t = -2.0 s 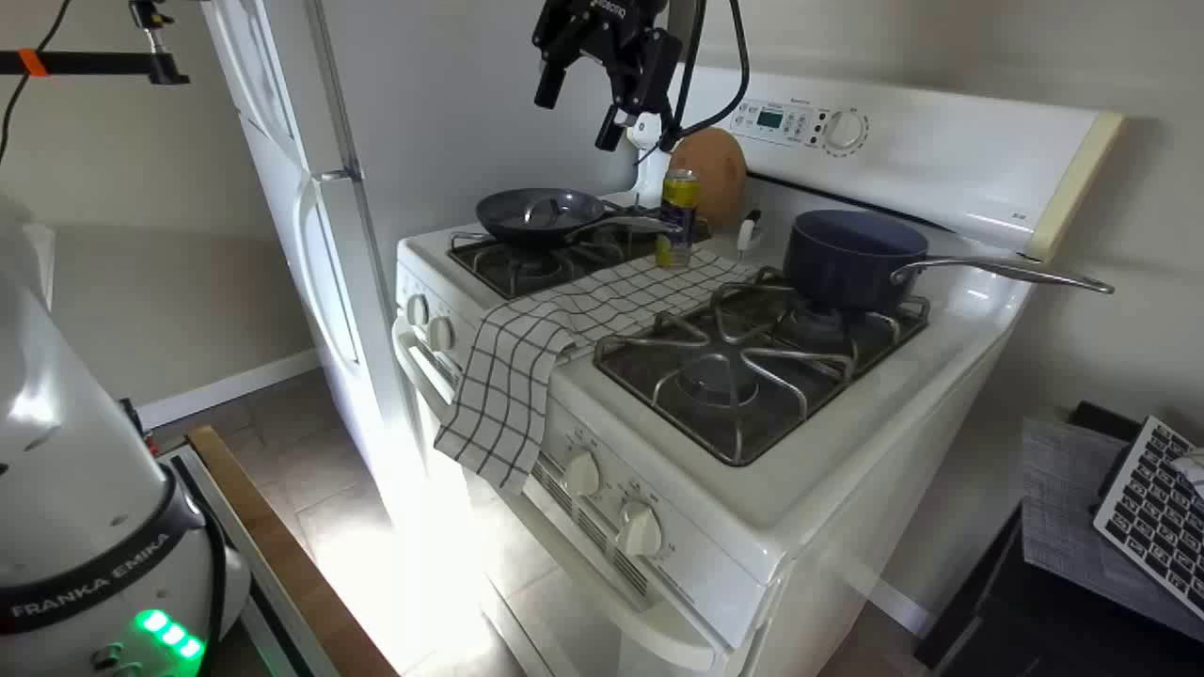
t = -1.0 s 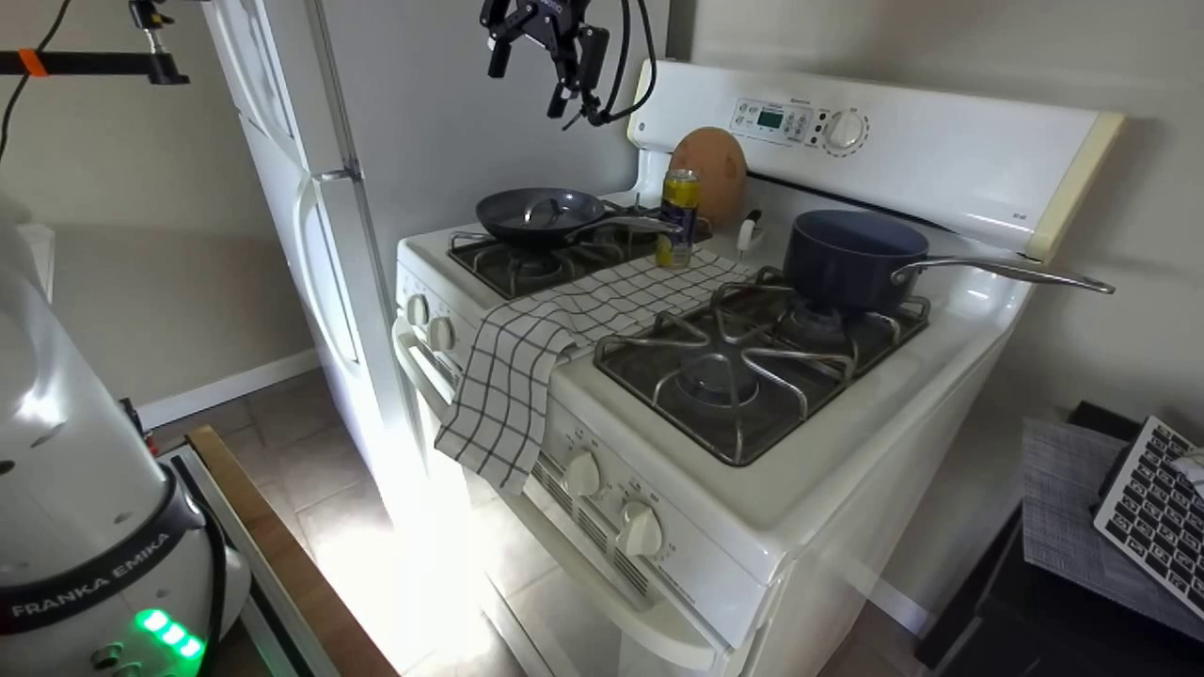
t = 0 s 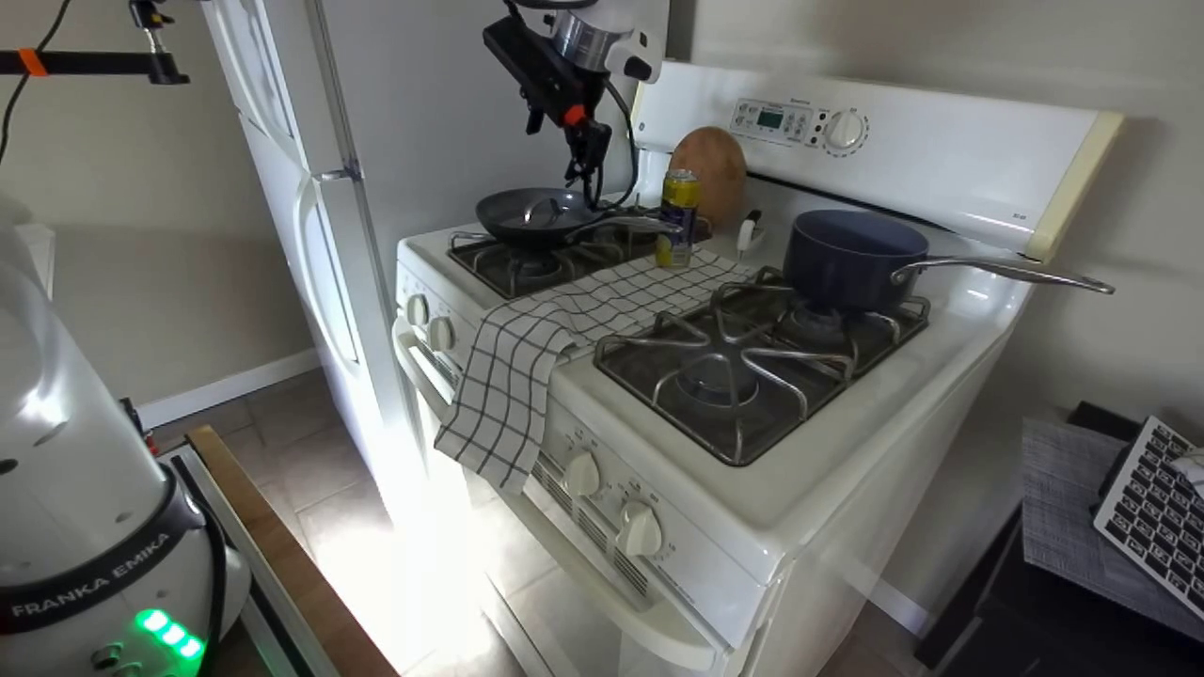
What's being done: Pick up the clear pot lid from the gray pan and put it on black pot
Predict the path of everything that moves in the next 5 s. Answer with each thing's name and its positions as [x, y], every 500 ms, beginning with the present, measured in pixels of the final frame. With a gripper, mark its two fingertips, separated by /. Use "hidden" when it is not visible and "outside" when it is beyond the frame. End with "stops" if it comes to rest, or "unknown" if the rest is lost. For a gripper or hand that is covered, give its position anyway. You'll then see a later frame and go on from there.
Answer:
gripper: [569, 178]/[533, 137] [549, 200]/[516, 158] [538, 205]/[511, 172] [553, 210]/[525, 180] [547, 210]/[522, 188] [545, 212]/[528, 200] [541, 210]/[533, 205] [547, 200]/[538, 196] [540, 194]/[533, 190] [548, 182]/[541, 176] [559, 191]/[530, 176]

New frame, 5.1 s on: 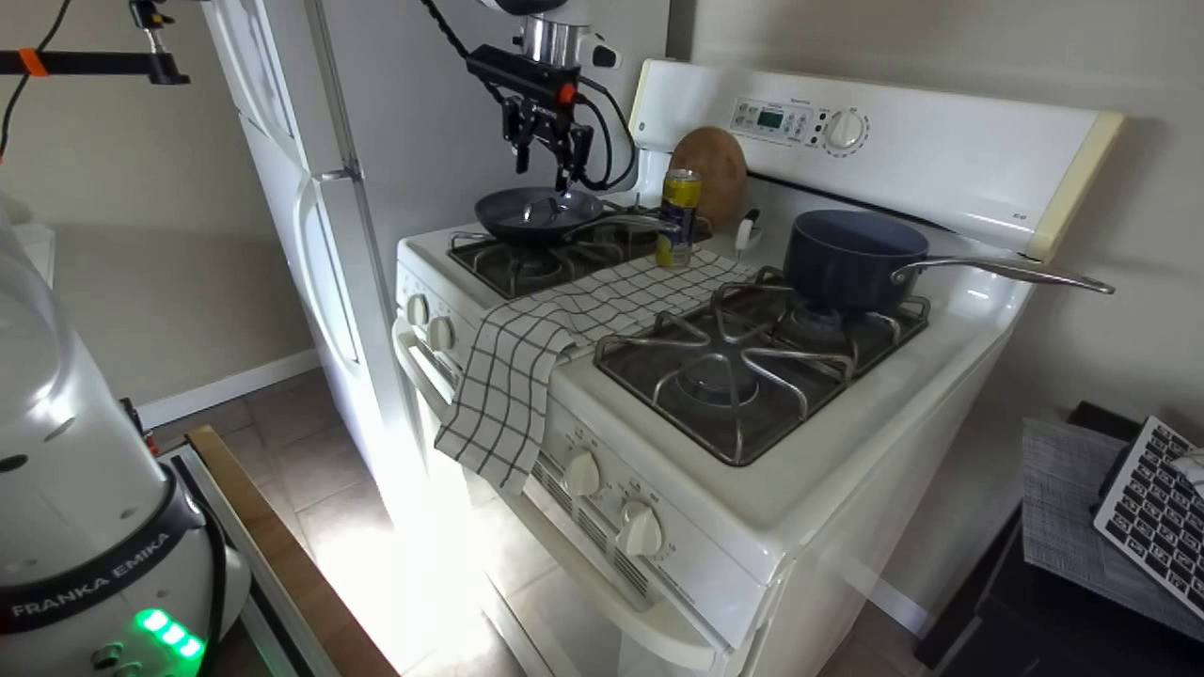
clear glass pot lid: [551, 209] [551, 209] [550, 210] [548, 212] [543, 208] [537, 201] [537, 190] [554, 180] [580, 173] [618, 172] [672, 163]
gripper: [559, 190]/[523, 175] [554, 198]/[514, 185] [549, 215]/[533, 209] [551, 217]/[532, 210] [544, 215]/[536, 212] [546, 195]/[538, 192] [533, 183]/[525, 179] [570, 168]/[561, 163] [580, 167]/[572, 162] [621, 159]/[613, 154] [674, 150]/[665, 145]

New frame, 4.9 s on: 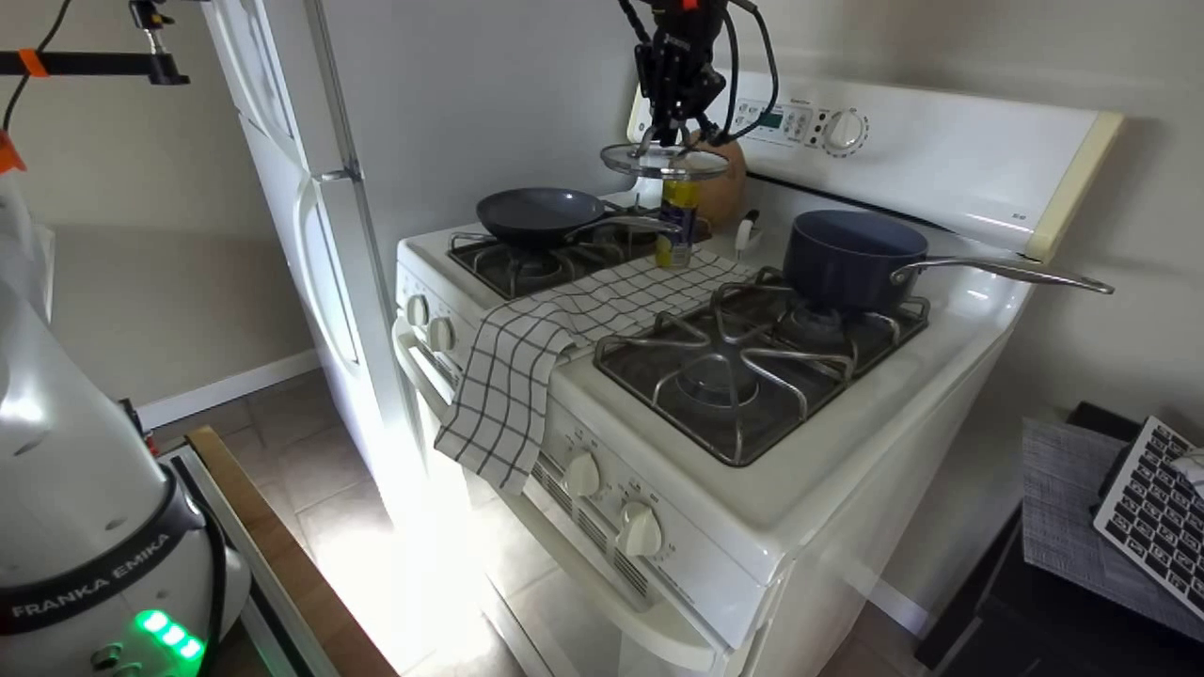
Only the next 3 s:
clear glass pot lid: [664, 160] [719, 179] [754, 191] [786, 202] [825, 209] [850, 207] [859, 218]
gripper: [667, 147]/[658, 142] [729, 170]/[721, 165] [745, 177]/[738, 172] [791, 188]/[785, 181] [829, 196]/[825, 189] [848, 200]/[844, 193] [867, 194]/[863, 187]

